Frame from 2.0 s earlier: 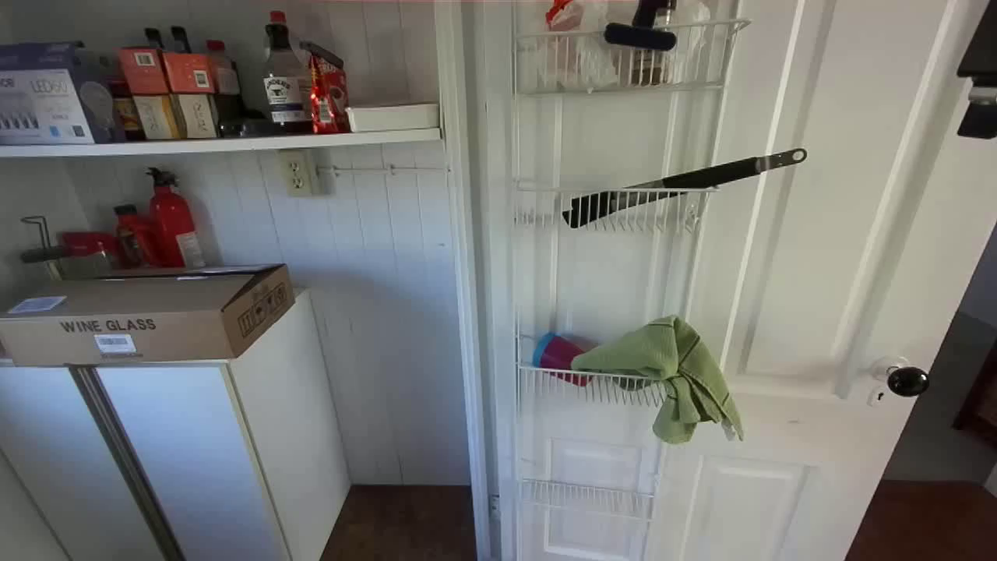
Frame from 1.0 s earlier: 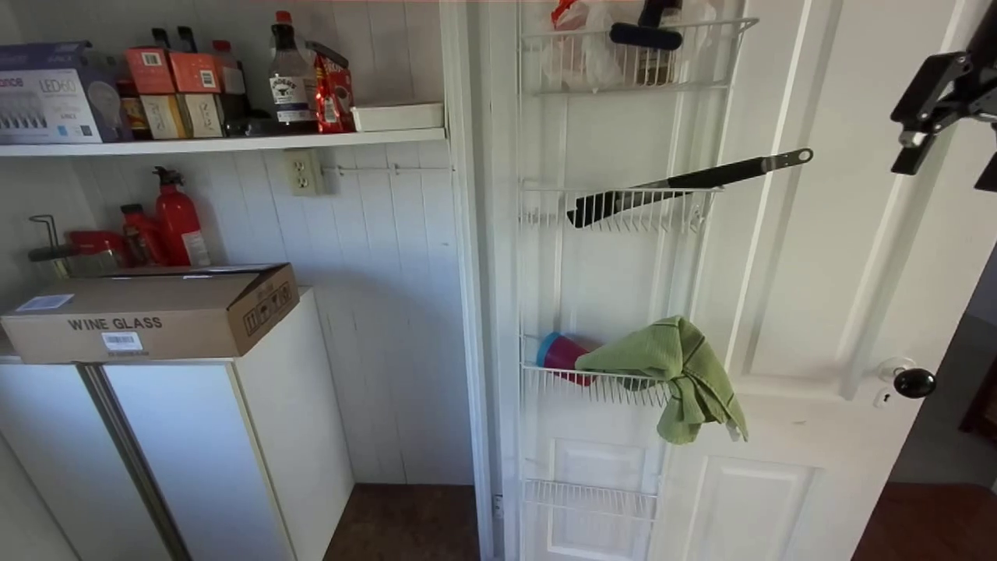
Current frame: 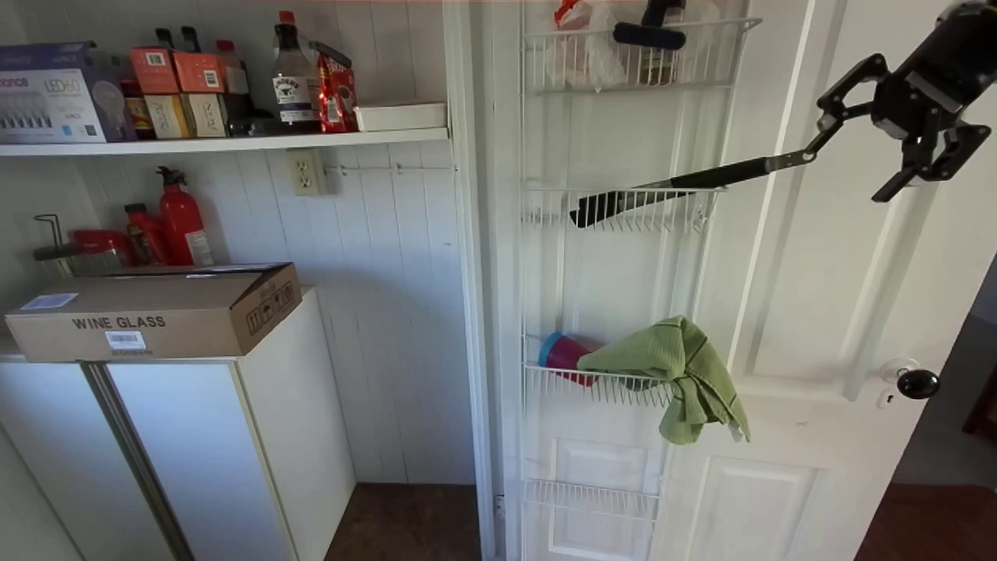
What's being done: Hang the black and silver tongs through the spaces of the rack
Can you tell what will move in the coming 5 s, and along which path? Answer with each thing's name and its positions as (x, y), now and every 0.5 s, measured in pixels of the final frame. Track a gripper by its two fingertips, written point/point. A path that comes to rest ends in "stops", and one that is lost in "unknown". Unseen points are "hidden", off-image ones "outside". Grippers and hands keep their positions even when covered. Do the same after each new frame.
black and silver tongs: (684, 185) (684, 185) (684, 185) (684, 185) (684, 185) (685, 184) (685, 181) (688, 164) (695, 141) (705, 120) (732, 117)
gripper: (873, 200)/(810, 155) (820, 191)/(785, 131) (805, 194)/(783, 133) (786, 193)/(771, 133) (765, 192)/(755, 145) (759, 187)/(752, 153) (756, 173)/(753, 156) (754, 158)/(752, 139) (762, 134)/(764, 113) (780, 118)/(783, 96) (815, 113)/(817, 90)

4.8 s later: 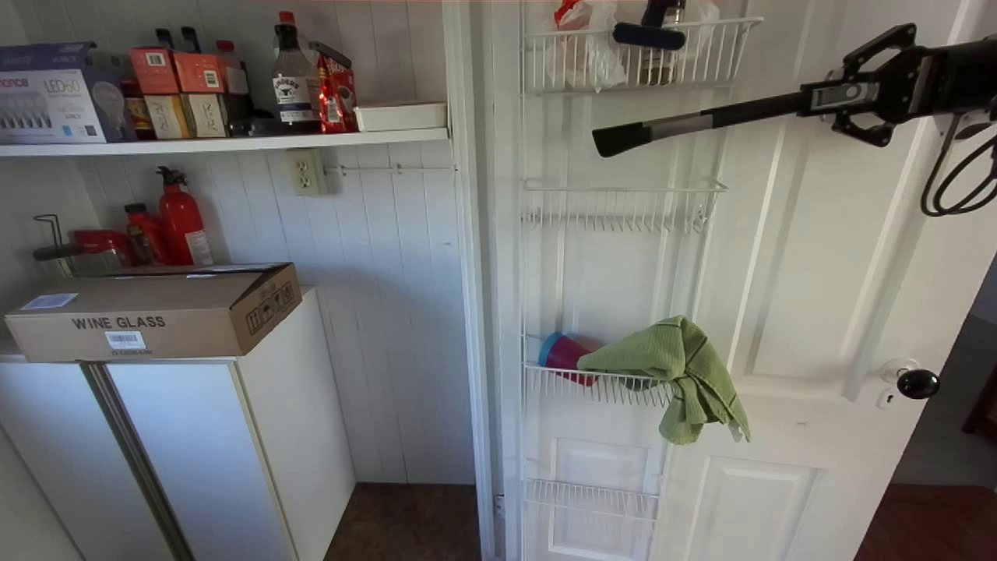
black and silver tongs: (723, 117) (746, 117) (772, 116) (789, 113) (785, 112) (774, 119) (778, 131) (773, 153) (769, 176) (762, 182) (762, 182)
gripper: (799, 114)/(802, 91) (836, 105)/(838, 81) (869, 79)/(869, 56) (886, 55)/(886, 32) (860, 58)/(857, 38) (849, 58)/(845, 39) (856, 52)/(851, 35) (863, 38)/(856, 24) (845, 40)/(838, 29) (832, 44)/(822, 29) (865, 54)/(833, 20)

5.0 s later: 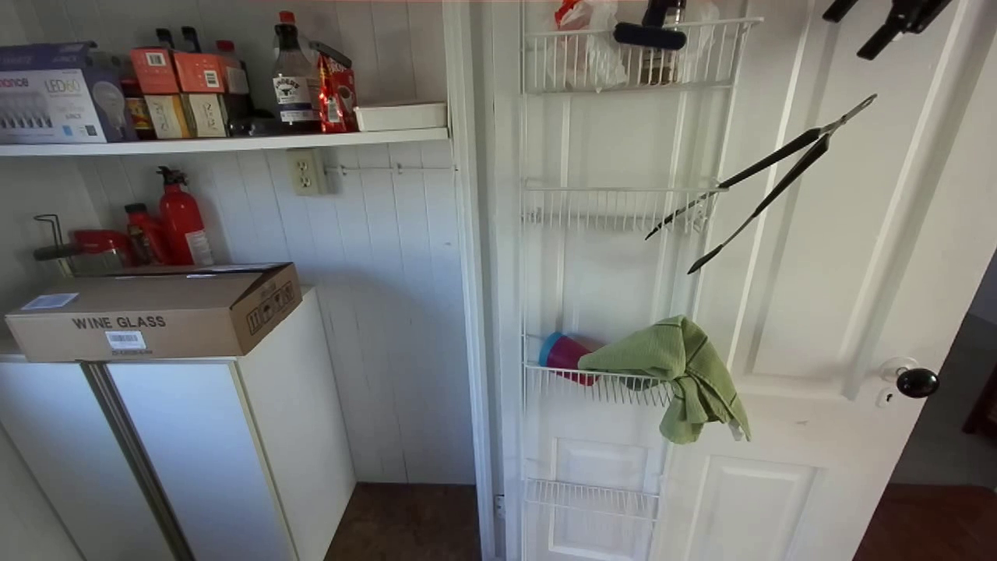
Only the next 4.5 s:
black and silver tongs: (762, 182) (762, 182) (762, 182) (762, 182) (762, 182) (762, 182) (744, 191) (715, 211) (687, 235) (678, 243)
gripper: (865, 54)/(833, 20) (929, 75)/(871, 38) (948, 82)/(868, 48) (961, 98)/(869, 64) (935, 121)/(854, 74) (887, 149)/(832, 112) (857, 121)/(829, 99) (839, 110)/(838, 110) (850, 114)/(828, 97) (902, 69)/(849, 26)

